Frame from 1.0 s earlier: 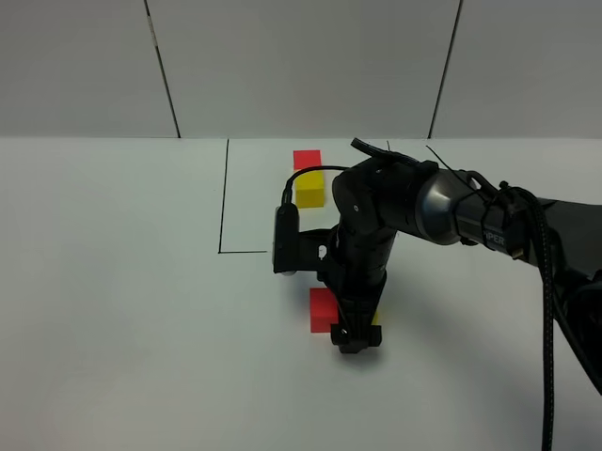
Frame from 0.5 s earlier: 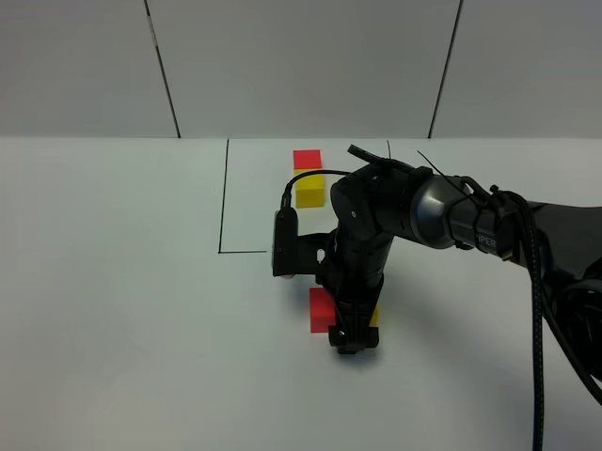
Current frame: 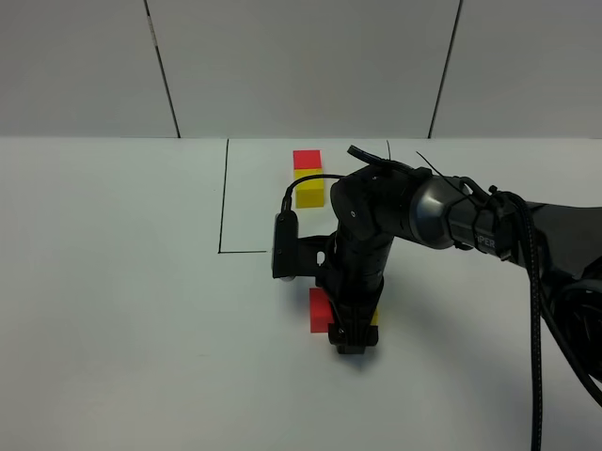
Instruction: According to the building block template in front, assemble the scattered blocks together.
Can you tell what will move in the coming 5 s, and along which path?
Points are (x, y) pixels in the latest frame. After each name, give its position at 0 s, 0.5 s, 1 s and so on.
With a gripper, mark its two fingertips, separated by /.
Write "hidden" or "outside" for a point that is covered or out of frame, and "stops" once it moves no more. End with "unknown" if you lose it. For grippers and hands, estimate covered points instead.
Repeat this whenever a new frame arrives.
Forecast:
red cube: (325, 310) (325, 309) hidden hidden hidden hidden hidden hidden hidden hidden (323, 294)
yellow cube: (360, 310) (359, 313) (359, 306) (358, 295) (348, 313) (329, 315) (326, 319) stops
black robot gripper: (349, 352)/(346, 292) (342, 352)/(347, 294) (338, 326)/(360, 291) (336, 288)/(380, 287) (326, 305)/(368, 305) (309, 307)/(348, 308) (305, 313)/(344, 312) (307, 320)/(346, 317) (305, 320)/(344, 318) (275, 303)/(351, 305) (276, 239)/(364, 247)

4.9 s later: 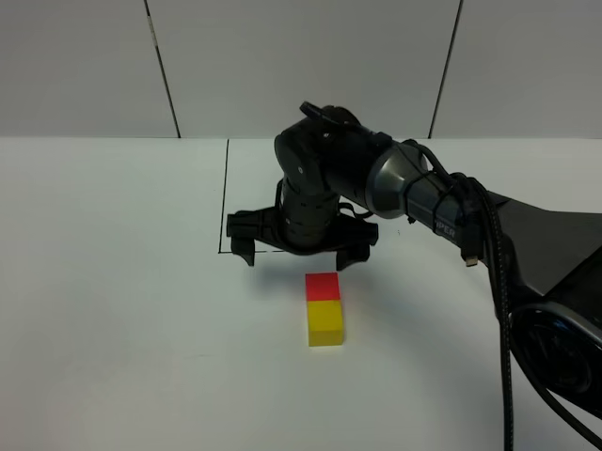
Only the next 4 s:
black robot gripper: (251, 265)/(340, 270) (359, 158)/(445, 176) (525, 116)/(600, 136) outside outside outside outside outside outside

